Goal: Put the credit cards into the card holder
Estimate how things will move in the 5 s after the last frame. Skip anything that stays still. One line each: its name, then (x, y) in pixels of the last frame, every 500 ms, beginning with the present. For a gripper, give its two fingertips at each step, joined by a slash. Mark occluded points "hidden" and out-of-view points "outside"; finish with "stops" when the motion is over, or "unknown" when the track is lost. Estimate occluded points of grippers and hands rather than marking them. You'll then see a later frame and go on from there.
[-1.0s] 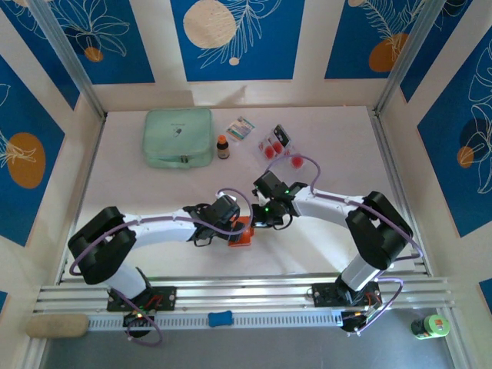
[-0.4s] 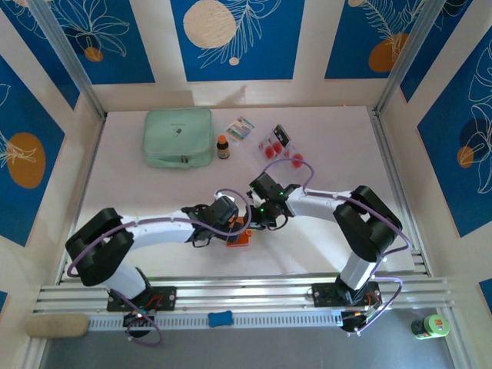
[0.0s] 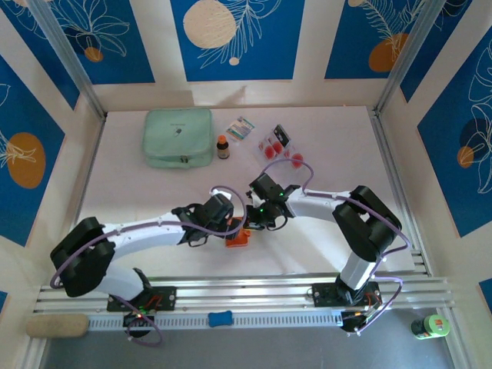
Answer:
robot's left gripper: (208, 216)/(234, 225) (206, 225)/(230, 234) stops

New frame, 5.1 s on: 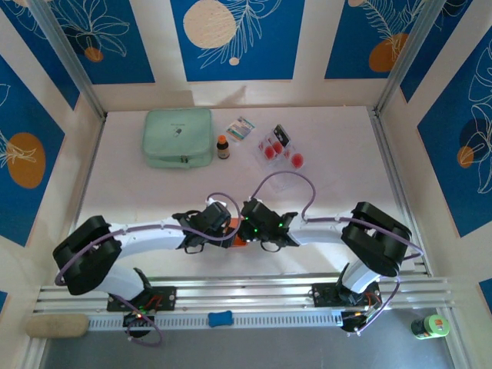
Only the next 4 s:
orange card holder: (235, 232) (245, 237) stops
robot's left gripper: (203, 227)/(229, 235) (201, 221)/(228, 228) (193, 209)/(220, 211) (158, 190)/(187, 187) (130, 179)/(159, 174) (137, 181)/(164, 179) (145, 177)/(172, 178) (148, 175)/(174, 177) (149, 175)/(175, 177)
robot's right gripper: (242, 231)/(246, 231) (249, 231)/(261, 231) (273, 214)/(285, 219) (311, 189)/(332, 203) (334, 175)/(358, 189) (321, 169)/(345, 175) (312, 168)/(337, 168) (312, 173)/(337, 173) (312, 172)/(337, 172)

